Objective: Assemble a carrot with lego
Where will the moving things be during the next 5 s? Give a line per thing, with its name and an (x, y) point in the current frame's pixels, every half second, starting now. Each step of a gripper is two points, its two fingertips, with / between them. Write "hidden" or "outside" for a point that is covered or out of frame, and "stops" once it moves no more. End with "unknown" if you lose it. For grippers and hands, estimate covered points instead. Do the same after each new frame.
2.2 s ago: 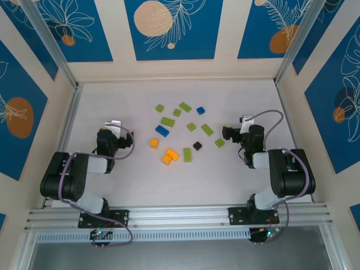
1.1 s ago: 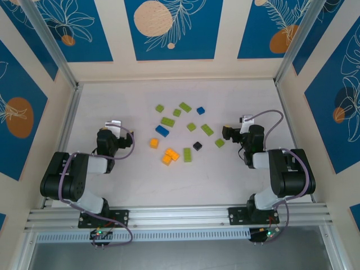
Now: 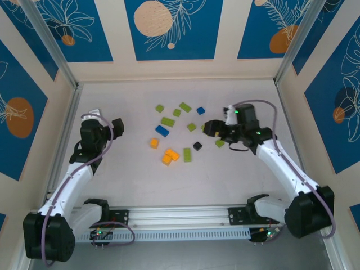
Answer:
long green lego brick: (187, 155) (187, 155) (187, 155) (187, 155) (187, 155) (186, 155) (180, 154) (174, 153) (170, 153) (169, 156) (169, 157)
robot's left gripper: (97, 126)/(117, 120) (96, 134)/(115, 126) (97, 135)/(116, 127) stops
robot's right gripper: (204, 129)/(216, 132) (185, 146)/(199, 147) (182, 151)/(195, 151) (183, 153)/(194, 153) (183, 156)/(193, 155) (184, 155)/(191, 155) (184, 155)/(190, 153) (173, 152)/(177, 149) (167, 154)/(170, 149) (167, 157)/(170, 152) (167, 159)/(170, 155)

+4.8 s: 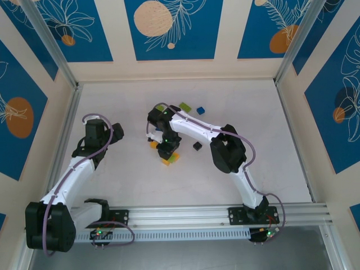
long green lego brick: (169, 157) (168, 158) (168, 157) (167, 158) (167, 158) (164, 162) (161, 166) stops
small orange lego brick: (166, 160) (166, 160) (166, 160) (166, 160) (166, 160) (164, 164) (161, 169) stops
robot's right gripper: (167, 158)/(170, 154) (166, 159)/(169, 155) (166, 159)/(169, 155) (166, 160)/(169, 156) (166, 161)/(169, 156) (160, 166)/(164, 162) (160, 169)/(166, 164) (158, 168)/(169, 160) (165, 152)/(176, 144) (168, 154)/(177, 145) (169, 156)/(177, 148)

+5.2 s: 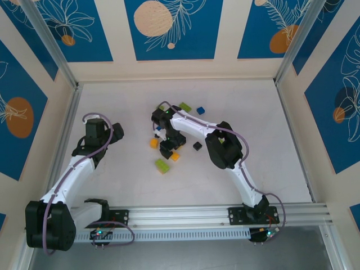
long orange lego brick: (172, 154) (174, 153) (176, 152) (169, 155) (164, 160) (163, 162) (162, 164) stops
robot's right gripper: (170, 157)/(178, 149) (171, 156)/(177, 151) (174, 155)/(179, 151) (167, 155)/(173, 152) (161, 161)/(166, 157) (160, 163)/(166, 160) stops

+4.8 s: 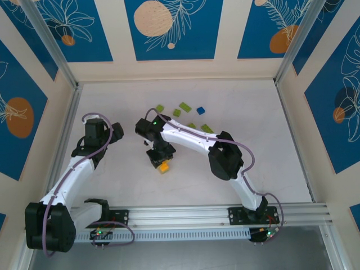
long green lego brick: (162, 165) (164, 166) (167, 164) (172, 163) stops
small orange lego brick: (163, 168) (164, 169) (168, 167) (173, 166) stops
long orange lego brick: (161, 165) (163, 165) (168, 163) (173, 161) stops
robot's right gripper: (160, 166)/(166, 163) (162, 166)/(167, 163) (165, 164)/(170, 161) (172, 162)/(176, 157) (173, 165)/(179, 157) (171, 161)/(179, 150) (187, 142)/(197, 133) (194, 146)/(204, 139) (194, 148)/(202, 143) (195, 149)/(201, 145) (194, 149)/(201, 145)

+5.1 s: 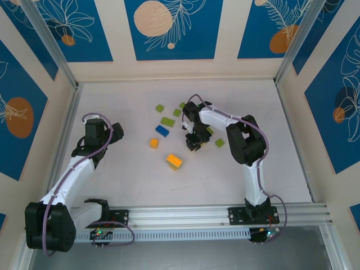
small black lego brick: (197, 146) (197, 146) (191, 148) (182, 151) (177, 155) (176, 158) stops
robot's right gripper: (194, 149)/(200, 145) (194, 148)/(199, 145) (192, 150)/(197, 147) (180, 153)/(185, 149) (175, 157)/(180, 153) (174, 161)/(178, 156) stops

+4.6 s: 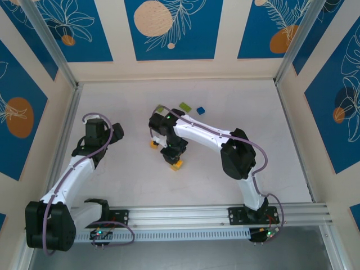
robot's left gripper: (97, 136)/(116, 128) (97, 136)/(116, 128) (98, 136)/(116, 128) (98, 137)/(116, 128) (98, 137)/(116, 128) (98, 137)/(116, 128) (98, 137)/(117, 129) (98, 137)/(117, 129) (106, 133)/(124, 127) (123, 141)/(141, 140) (125, 144)/(143, 145)
robot's right gripper: (174, 163)/(178, 158) (174, 163)/(178, 158) (172, 165)/(177, 159) (171, 164)/(177, 157) (171, 158)/(180, 148) (198, 127)/(210, 122) (203, 129)/(213, 125) (204, 131)/(213, 128) (205, 133)/(211, 130) stops

